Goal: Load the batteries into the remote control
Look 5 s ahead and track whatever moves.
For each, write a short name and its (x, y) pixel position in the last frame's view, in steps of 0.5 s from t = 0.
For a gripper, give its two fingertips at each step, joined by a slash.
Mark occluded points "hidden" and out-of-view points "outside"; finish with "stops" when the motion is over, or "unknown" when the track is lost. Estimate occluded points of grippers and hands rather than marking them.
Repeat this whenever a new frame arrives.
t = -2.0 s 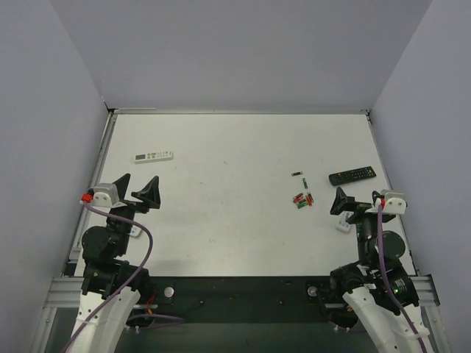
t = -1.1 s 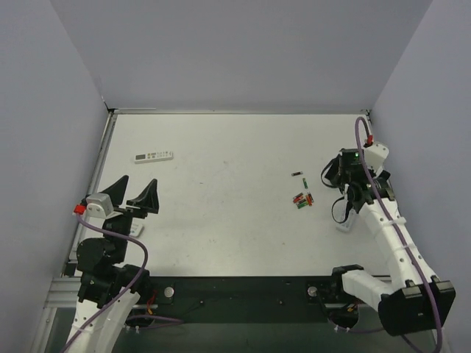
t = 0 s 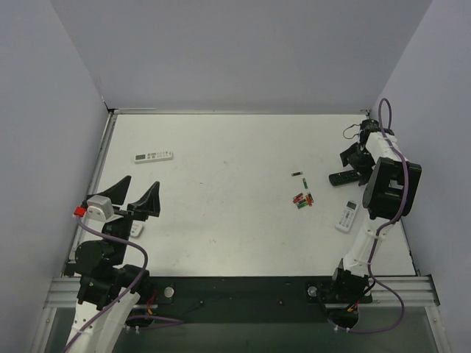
black remote control: (352, 176) (352, 176) (353, 177) (310, 162) (266, 172) (236, 193) (227, 201) (222, 209) (219, 211) (210, 207) (206, 200)
robot's left gripper: (129, 176)/(156, 180) (132, 175)/(159, 180) (135, 174)/(162, 180) (143, 173)/(169, 181) (166, 173)/(188, 185) (196, 169)/(206, 182) (213, 172)/(217, 185) (220, 180)/(222, 191) (217, 187)/(219, 193) (198, 183)/(206, 181) (184, 188)/(193, 181)
robot's right gripper: (345, 167)/(360, 185) (347, 172)/(359, 188) (349, 175)/(355, 184) (317, 148)/(327, 155) (253, 177)/(263, 177) (230, 200)/(234, 194) (223, 208)/(225, 201) (219, 217)/(219, 209) (218, 219)/(218, 211) (219, 215)/(230, 197) (211, 224)/(225, 208)

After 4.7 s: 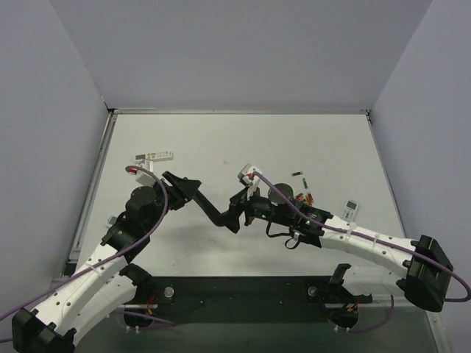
black remote control: (205, 204) (207, 196) (209, 187) (207, 181) (197, 188) (191, 194) (187, 199) (182, 198) (187, 196) (192, 198) (195, 201)
black battery cover: (216, 218) (218, 211) (221, 204) (220, 201) (211, 210) (207, 215) (205, 219) (199, 218) (197, 217) (200, 220) (203, 223)
robot's left gripper: (189, 186)/(198, 181) (183, 187)/(191, 180) (182, 186)/(193, 179) (189, 188)/(198, 190) (194, 181)/(200, 187) (193, 180)/(196, 186) (194, 186)/(196, 191) (191, 187)/(193, 188) (196, 184)/(199, 185) (201, 190)/(203, 190) (204, 191)/(206, 191)
robot's right gripper: (216, 217)/(229, 200) (210, 223)/(220, 211) (211, 218)/(215, 214) (218, 206)/(220, 203) (211, 213)/(211, 211) (207, 219)/(206, 217) (205, 223)/(204, 222) (203, 225)/(204, 219) (211, 231)/(213, 206) (207, 243)/(203, 208) (204, 241)/(199, 209)

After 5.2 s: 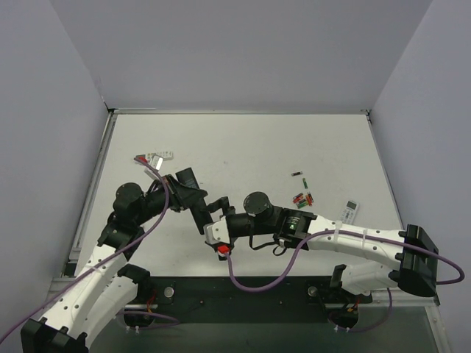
black remote control: (195, 201) (193, 200) (193, 200) (194, 201) (194, 201) (194, 202) (194, 202) (194, 205) (197, 210) (199, 210) (201, 211)
robot's left gripper: (204, 191)/(206, 191) (204, 193)/(206, 193) (201, 190)/(203, 190) (202, 192)/(204, 191) (203, 193)/(205, 193) (204, 193)/(205, 193) (203, 193)/(205, 193) (203, 195)/(205, 195) (205, 201)/(207, 202) stops
robot's right gripper: (205, 241)/(198, 211) (204, 235)/(199, 215) (207, 239)/(201, 218) (206, 238)/(200, 210) (203, 236)/(197, 210) (203, 235)/(198, 212) (203, 234)/(197, 212) (202, 233)/(197, 216) (203, 232)/(199, 223) (204, 230)/(202, 223) (208, 229)/(207, 224)

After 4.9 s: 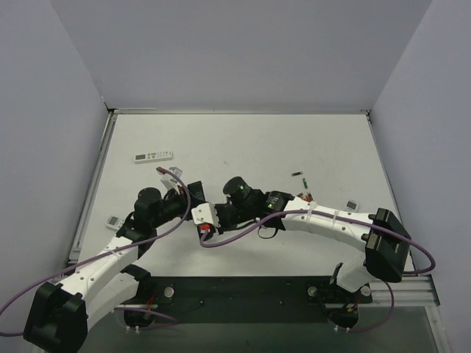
black remote control: (201, 210) (205, 213) (210, 214) (207, 212) (204, 211) (203, 212) (202, 213) (202, 212) (203, 213) (204, 210) (199, 213)
black battery cover: (205, 231) (209, 232) (213, 232) (214, 229) (215, 227) (217, 227) (217, 227) (217, 227) (218, 228) (220, 224) (216, 219)
robot's left gripper: (208, 202)/(210, 203) (211, 205)/(214, 205) (216, 207)/(219, 207) (212, 205)/(215, 204) (208, 204)/(211, 203) (208, 205)/(211, 205) (208, 205)/(210, 205) (208, 205)/(211, 204) (208, 206)/(211, 205) (210, 203)/(213, 202) (203, 208)/(206, 207)
robot's right gripper: (207, 230)/(206, 224) (213, 225)/(212, 220) (217, 225)/(217, 221) (216, 221)/(217, 217) (218, 220)/(222, 210) (217, 214)/(232, 210) (212, 219)/(225, 221) (212, 218)/(221, 220) (214, 219)/(219, 219) (216, 214)/(221, 215) (206, 209)/(210, 207)

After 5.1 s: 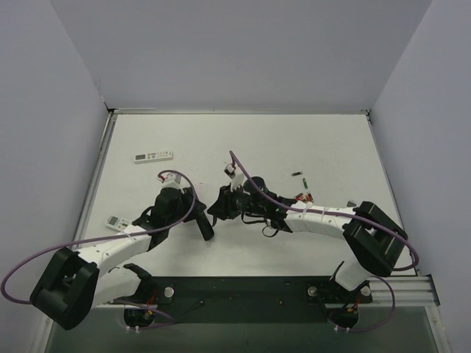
black remote control: (198, 214) (190, 213) (187, 210) (183, 209) (187, 204) (192, 195) (195, 199) stops
black battery cover: (215, 218) (250, 217) (258, 224) stops
robot's left gripper: (201, 206)/(204, 205) (194, 203)/(197, 202) (193, 200)/(195, 200) (185, 198)/(188, 199) (197, 197)/(200, 198) (203, 186)/(204, 188) (205, 193)/(207, 195) stops
robot's right gripper: (209, 210)/(213, 207) (243, 210)/(249, 207) (250, 218)/(256, 214) (244, 205)/(268, 194) (288, 176)/(313, 181) (302, 178)/(320, 183) (306, 177)/(314, 179) (305, 177)/(310, 178) (304, 178)/(309, 178) (303, 183)/(307, 184) (304, 184)/(307, 184)

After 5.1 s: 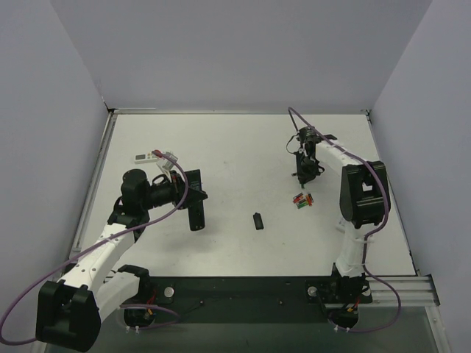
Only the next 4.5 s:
black remote control: (194, 200) (192, 207) (191, 215) (190, 210) (190, 209) (191, 210) stops
green battery: (302, 184) (261, 188) hidden hidden hidden hidden hidden hidden hidden (213, 225)
robot's left gripper: (205, 193)/(207, 194) (201, 198)/(203, 199) (197, 206)/(199, 206) (196, 198)/(197, 197) (195, 197)/(196, 196) (197, 199)/(198, 198) stops
robot's right gripper: (301, 182)/(303, 182) (258, 185)/(261, 184) (232, 211)/(234, 209) (212, 223)/(214, 221) (211, 221)/(213, 219) (210, 220)/(212, 218) (209, 223)/(212, 220) (209, 224)/(212, 220) (205, 220)/(210, 214) (205, 219)/(217, 202)

